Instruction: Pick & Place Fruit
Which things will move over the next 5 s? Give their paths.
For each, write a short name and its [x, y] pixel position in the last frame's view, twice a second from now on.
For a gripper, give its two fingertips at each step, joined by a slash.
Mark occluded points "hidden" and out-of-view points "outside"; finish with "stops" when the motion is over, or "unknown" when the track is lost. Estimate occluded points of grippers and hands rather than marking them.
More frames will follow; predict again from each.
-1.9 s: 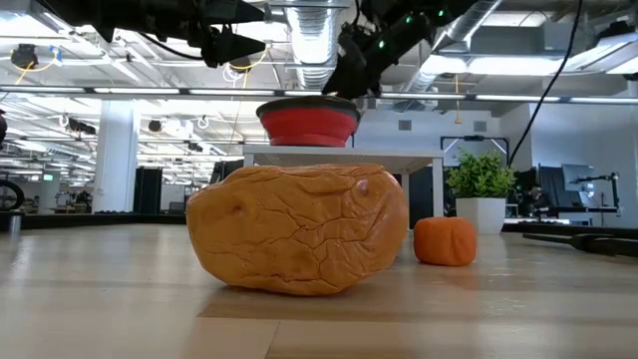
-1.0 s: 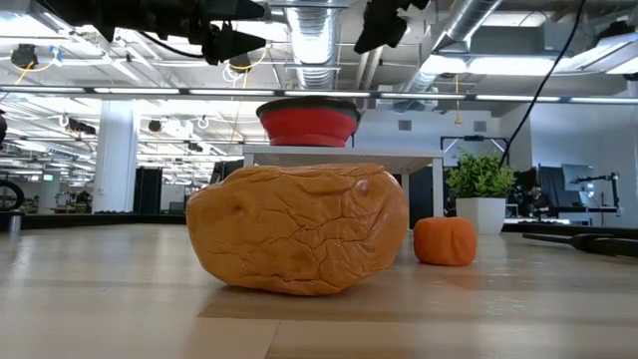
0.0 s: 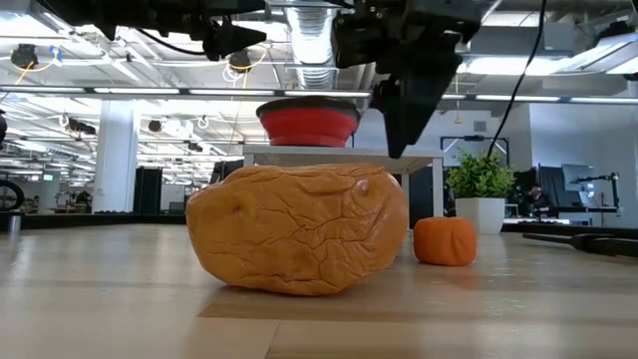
small orange fruit: [445, 241] [445, 241] [445, 241] [445, 241] [445, 241] [445, 241] [444, 241] [442, 239] [440, 238] [439, 210] [399, 133]
robot's right gripper: [410, 145]/[395, 159] [397, 147]/[384, 160] [392, 132]/[373, 147] [401, 124]/[381, 142] [438, 149]/[410, 161] [459, 222]/[426, 219] [444, 258]/[418, 249] [438, 263]/[419, 256] [437, 263]/[422, 258] [440, 253]/[427, 250] [372, 97]/[365, 108]

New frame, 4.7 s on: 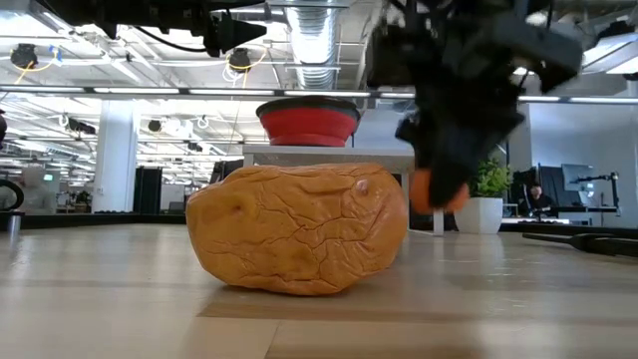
small orange fruit: [439, 190] [373, 95] [320, 19] hidden hidden hidden hidden hidden hidden hidden hidden
robot's right gripper: [433, 208]/[419, 211] [322, 47]/[322, 57] [307, 26]/[313, 33] [323, 112]/[330, 115] [323, 116]/[333, 122] [316, 49]/[325, 60] outside outside/[328, 1] [334, 156]/[356, 173] [328, 176]/[352, 189] [317, 176]/[346, 189]

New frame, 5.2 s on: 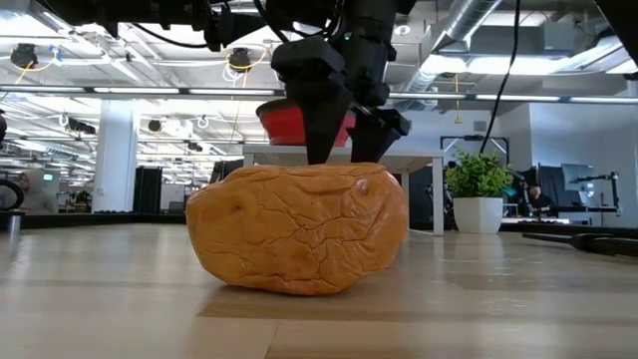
dark avocado: hidden hidden hidden hidden hidden [405, 213] [407, 212] [407, 206] [403, 194] [386, 154] [350, 72]
red apple: hidden hidden hidden [373, 223] [374, 223] [383, 223] [392, 224] stops
robot's right gripper: [316, 174]/[352, 189] [319, 201]/[362, 211] [319, 231]/[361, 236] [325, 246]/[361, 250] [329, 245]/[364, 250] [356, 234]/[393, 237] [367, 237]/[402, 235] [368, 235]/[398, 234] [377, 233]/[403, 230] [358, 175]/[379, 178] [331, 85]/[351, 84]

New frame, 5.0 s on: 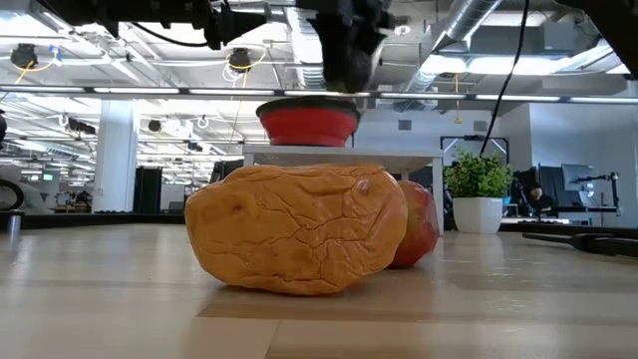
dark avocado: [350, 72] [339, 60] [320, 71] [310, 85] [300, 96] hidden hidden hidden hidden hidden hidden
robot's right gripper: [331, 85]/[351, 84] [324, 69]/[344, 65] [302, 75]/[318, 80] [300, 77]/[316, 85] [294, 72]/[314, 84] [299, 44]/[314, 61] outside outside outside outside outside/[472, 8]

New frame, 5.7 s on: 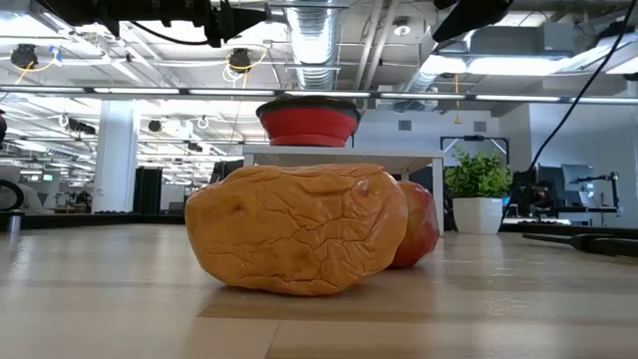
red apple: [397, 224] [397, 224] [397, 224] [397, 224] [397, 224] [394, 223] [393, 223] [395, 223] [406, 205] [396, 129] [347, 35]
robot's right gripper: [435, 9]/[434, 39] [410, 27]/[416, 54] outside/[389, 37] [412, 30]/[382, 78] [433, 138]/[377, 152] [434, 247]/[376, 224] [427, 241]/[364, 225] [414, 236]/[357, 222] [421, 241]/[376, 229] [398, 107]/[370, 118] [342, 27]/[342, 43]

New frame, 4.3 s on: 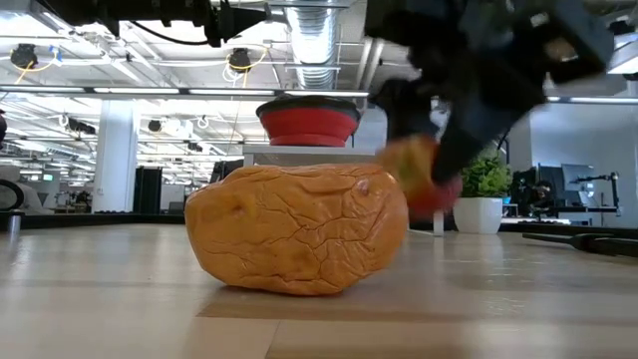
red apple: [419, 178] [361, 54] [342, 35] [335, 50] [329, 73] [329, 79] hidden hidden hidden hidden hidden
robot's right gripper: [430, 187]/[388, 186] [360, 47]/[353, 64] [332, 25]/[338, 37] [325, 54]/[336, 63] [318, 74]/[331, 81] [317, 75]/[330, 79] [316, 80]/[330, 85] [313, 65]/[331, 71] [319, 17]/[334, 37] outside/[356, 24] outside/[422, 8]

